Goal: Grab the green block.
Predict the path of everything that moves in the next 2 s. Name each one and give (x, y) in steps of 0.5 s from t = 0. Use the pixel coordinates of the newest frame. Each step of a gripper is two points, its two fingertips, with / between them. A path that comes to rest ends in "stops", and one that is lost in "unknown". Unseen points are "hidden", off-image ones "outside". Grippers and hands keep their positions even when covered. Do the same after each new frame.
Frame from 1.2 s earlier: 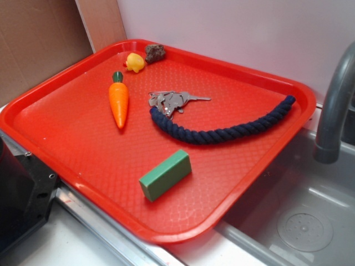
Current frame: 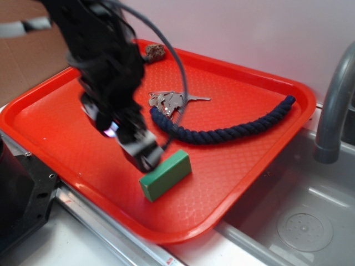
green block: (166, 176) (168, 179) (169, 178) (81, 93) (29, 42)
robot's right gripper: (116, 143)/(145, 170) (157, 184)/(188, 214) (156, 187)/(173, 207) (66, 104)/(83, 112) (15, 27)/(34, 24)

